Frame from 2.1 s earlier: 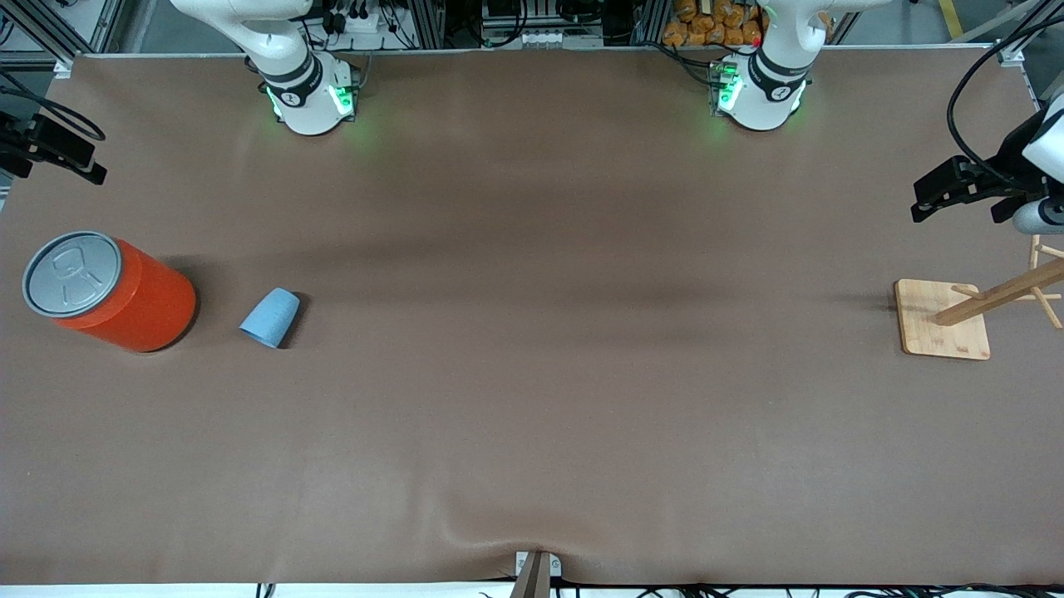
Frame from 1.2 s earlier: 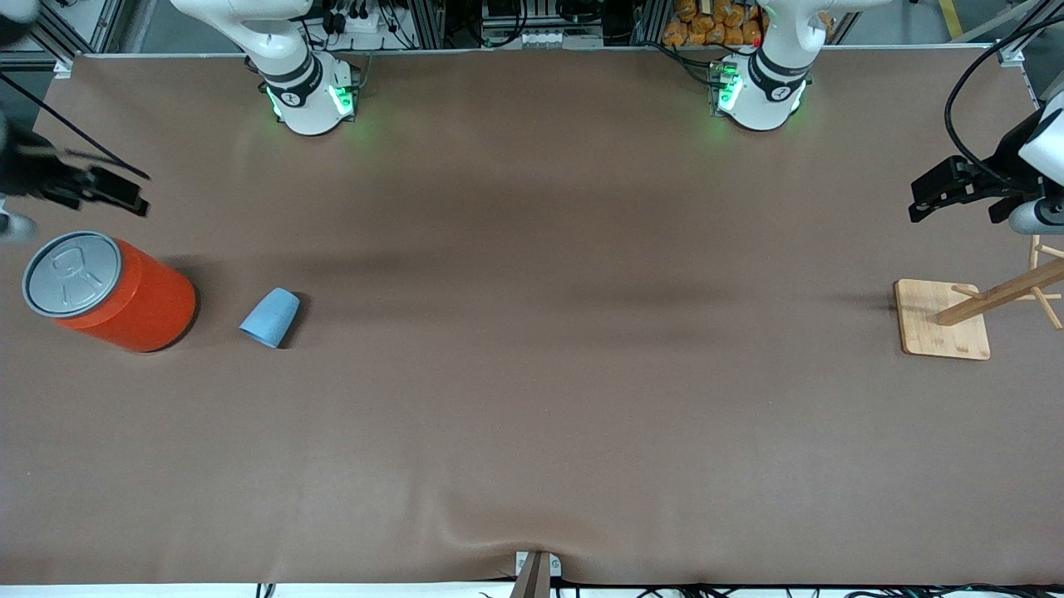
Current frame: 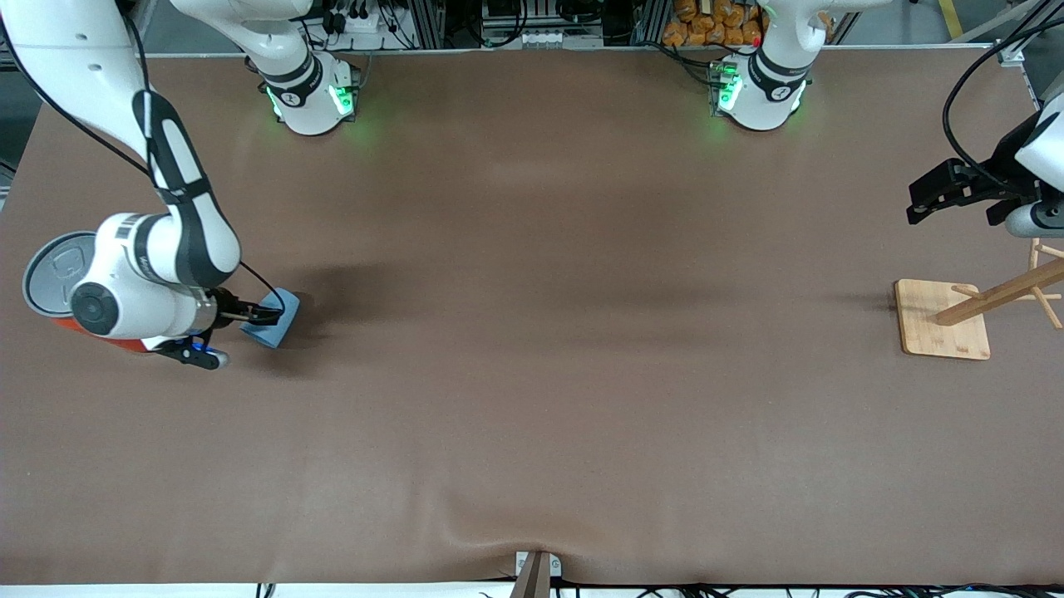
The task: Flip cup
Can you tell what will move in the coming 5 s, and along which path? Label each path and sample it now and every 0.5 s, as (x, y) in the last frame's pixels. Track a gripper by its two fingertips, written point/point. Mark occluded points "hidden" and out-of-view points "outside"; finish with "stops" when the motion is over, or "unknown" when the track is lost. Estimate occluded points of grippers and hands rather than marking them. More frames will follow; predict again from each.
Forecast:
light blue cup: (271, 317) (274, 317) (263, 329) (238, 354) (352, 353) (460, 317) (480, 320) (482, 329) stops
robot's left gripper: (912, 218)/(986, 218) (913, 220)/(986, 220) (912, 221)/(986, 221) (912, 221)/(986, 221) (913, 221)/(986, 221) (913, 221)/(986, 221) (908, 225)/(981, 225) (901, 232)/(971, 232) (878, 233)/(948, 239) (777, 277)/(826, 287) (681, 328)/(713, 333)
robot's right gripper: (236, 301)/(275, 313) (258, 308)/(295, 317) (251, 322)/(284, 325) (213, 350)/(248, 337) (322, 362)/(343, 330) (462, 329)/(463, 294) (477, 336)/(474, 301) (481, 343)/(478, 302) (372, 361)/(393, 313) (194, 348)/(237, 304) (140, 277)/(196, 252)

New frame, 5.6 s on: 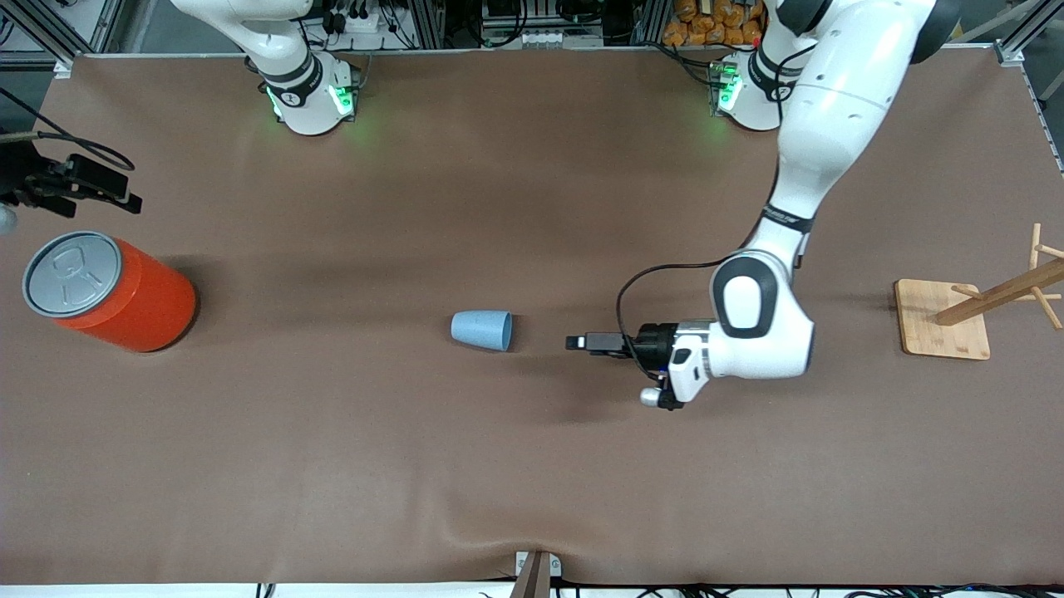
light blue cup: (482, 331) (482, 331) (482, 331) (482, 331) (482, 331) (482, 333) (489, 340) (546, 356) hidden hidden hidden
robot's left gripper: (567, 344)/(590, 349) (523, 338)/(543, 343) (501, 333)/(522, 339) (486, 325)/(506, 331) (486, 329)/(493, 332) (488, 333)/(489, 333) (494, 340)/(495, 341) (536, 353)/(538, 354) (630, 350)/(633, 351) (697, 335)/(700, 335) (732, 320)/(735, 321)
robot's right gripper: (77, 212)/(138, 208) (54, 195)/(118, 198) (37, 179)/(105, 186) (56, 182)/(124, 187) (50, 185)/(119, 191) stops

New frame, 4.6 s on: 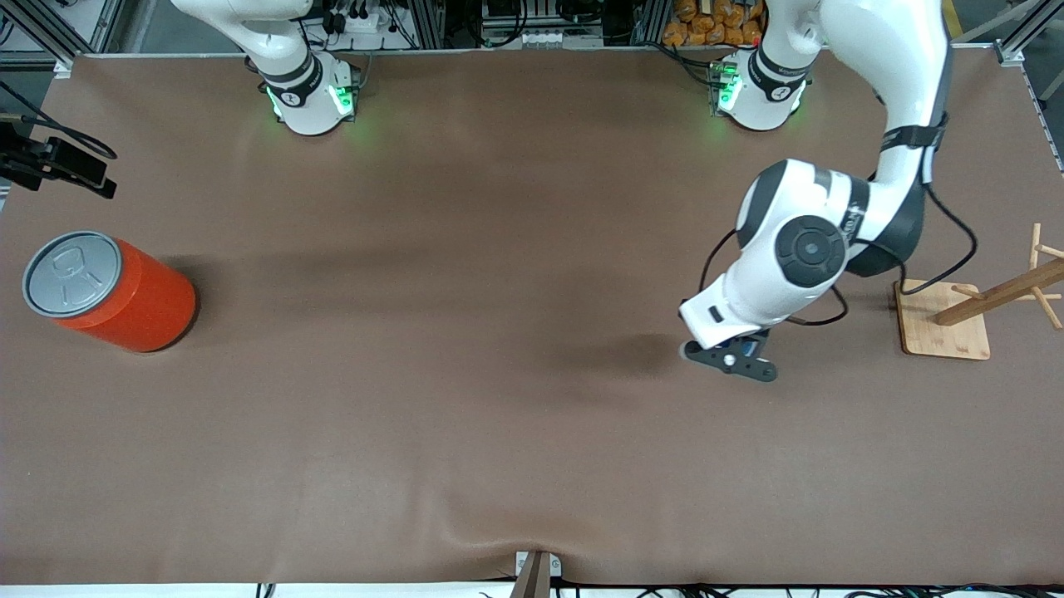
robot's left gripper: (705, 333)/(707, 334) (736, 319)/(738, 319) (751, 319)/(753, 319) (747, 317)/(755, 319) (745, 317)/(787, 326) (766, 309)/(823, 322) (799, 309)/(862, 320) (856, 304)/(924, 312) (890, 236)/(963, 242) (900, 218)/(974, 222) (936, 219)/(1010, 222)

